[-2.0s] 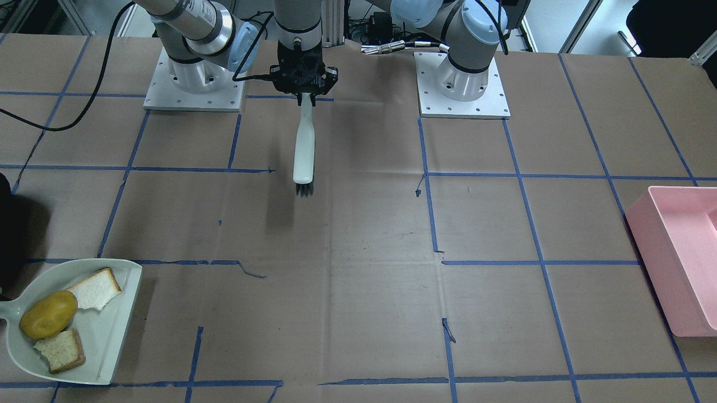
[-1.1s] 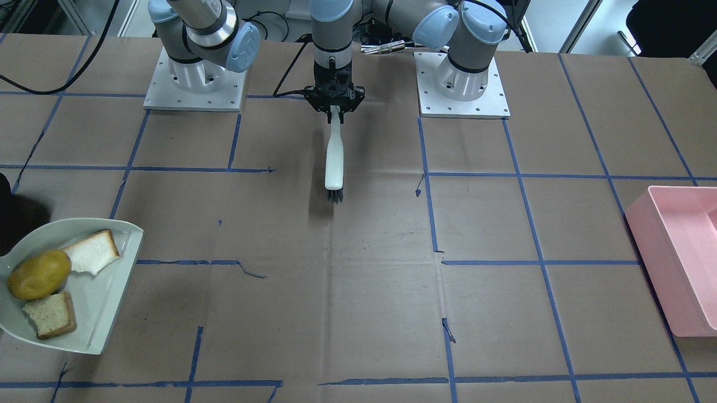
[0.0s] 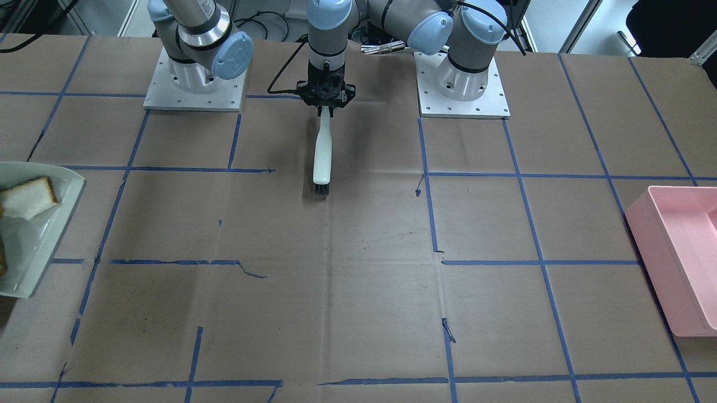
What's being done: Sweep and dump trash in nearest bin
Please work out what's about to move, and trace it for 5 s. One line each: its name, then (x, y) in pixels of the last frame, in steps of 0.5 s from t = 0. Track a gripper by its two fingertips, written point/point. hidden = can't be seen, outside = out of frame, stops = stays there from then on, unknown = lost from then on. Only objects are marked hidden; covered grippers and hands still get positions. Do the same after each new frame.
robot's left gripper: (331, 115)/(321, 114) (334, 112)/(325, 112) (336, 112)/(326, 112) (337, 113)/(328, 112) (338, 113)/(328, 113) (338, 115)/(329, 115) (343, 116)/(327, 116) (350, 118)/(321, 119) (360, 138)/(323, 135) (410, 152)/(367, 146) (490, 158)/(442, 152)

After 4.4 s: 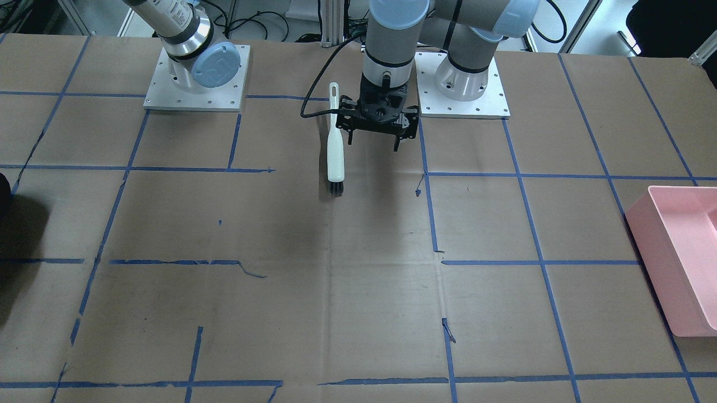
pale green dustpan: hidden hidden hidden hidden hidden hidden hidden hidden (95, 292) (181, 291) (263, 291)
robot's left gripper: (395, 149)/(353, 143) (476, 159)/(429, 154) (509, 154)/(460, 148) (511, 157)/(460, 151) (498, 153)/(444, 145) (493, 156)/(440, 148) (491, 156)/(439, 148) (493, 154)/(440, 146) (493, 151)/(441, 144) (490, 133)/(440, 128) (489, 121)/(440, 117)
robot's right gripper: outside outside outside outside outside outside outside outside (60, 221)/(35, 230) (177, 221)/(156, 226) (262, 223)/(244, 226)

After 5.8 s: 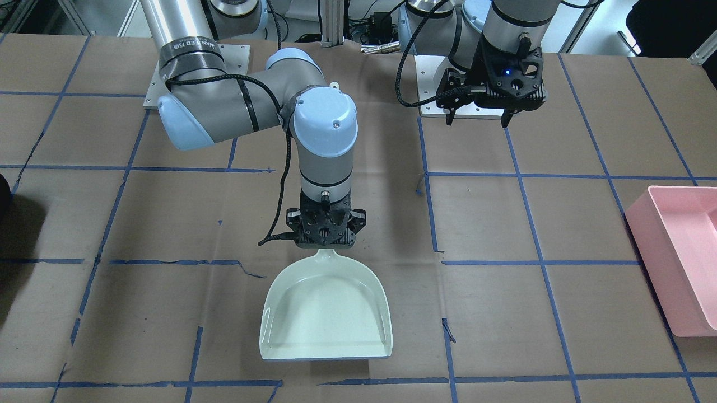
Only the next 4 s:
pale green dustpan: (326, 302) (332, 315) (333, 319) stops
robot's right gripper: (334, 244)/(319, 244) (344, 260)/(329, 259) (344, 263)/(329, 262) (345, 266)/(330, 265) (345, 270)/(330, 269) (354, 269)/(313, 267) (327, 253)/(280, 249) (252, 221)/(198, 219) (201, 182)/(145, 179)

